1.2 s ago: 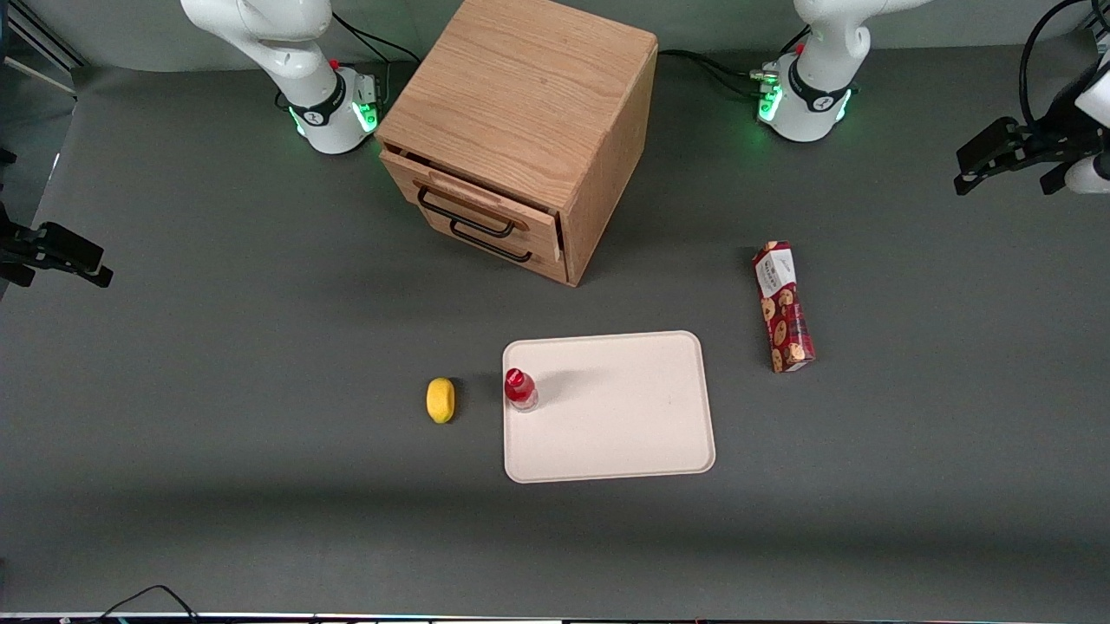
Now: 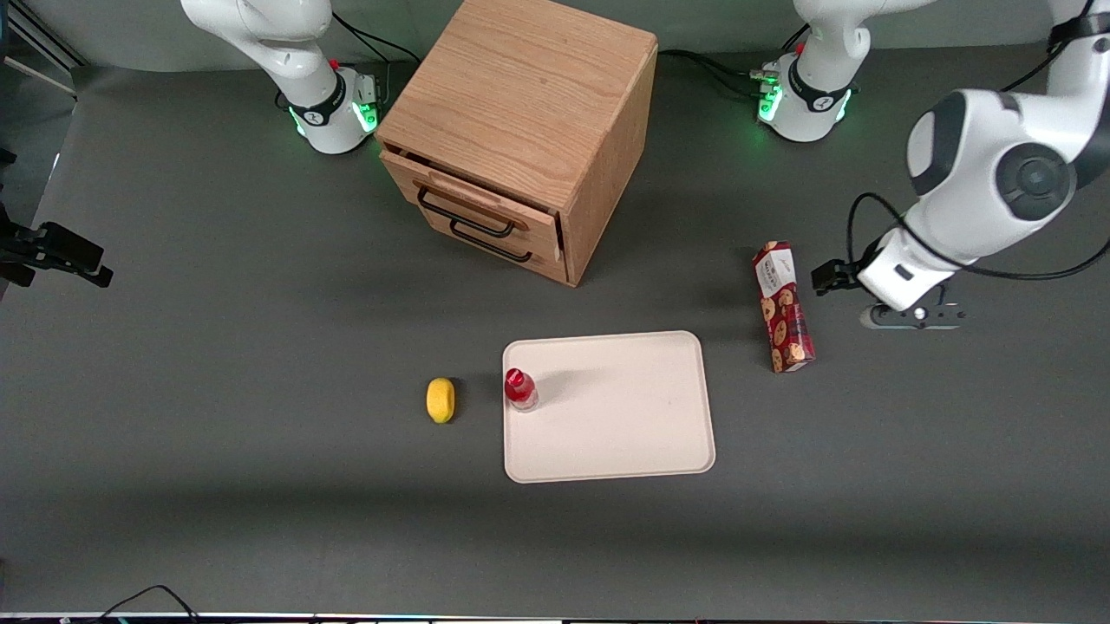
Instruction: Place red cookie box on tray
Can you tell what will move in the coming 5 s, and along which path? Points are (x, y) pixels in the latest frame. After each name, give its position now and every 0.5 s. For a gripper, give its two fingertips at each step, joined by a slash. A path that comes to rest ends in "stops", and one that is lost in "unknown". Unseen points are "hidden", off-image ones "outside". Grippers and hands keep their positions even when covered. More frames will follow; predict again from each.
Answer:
red cookie box: (784, 307) (784, 307) (784, 307) (788, 307) (817, 308) (836, 313) (765, 369) (704, 402) (686, 402) stops
gripper: (819, 291)/(875, 291) (775, 311)/(823, 311) (754, 318)/(798, 318) (777, 322)/(790, 322) (794, 324)/(800, 324) (836, 332)/(843, 332) (753, 393)/(760, 393) (694, 427)/(701, 427) (681, 419)/(687, 419) (680, 423)/(709, 421) (745, 437)/(801, 428)

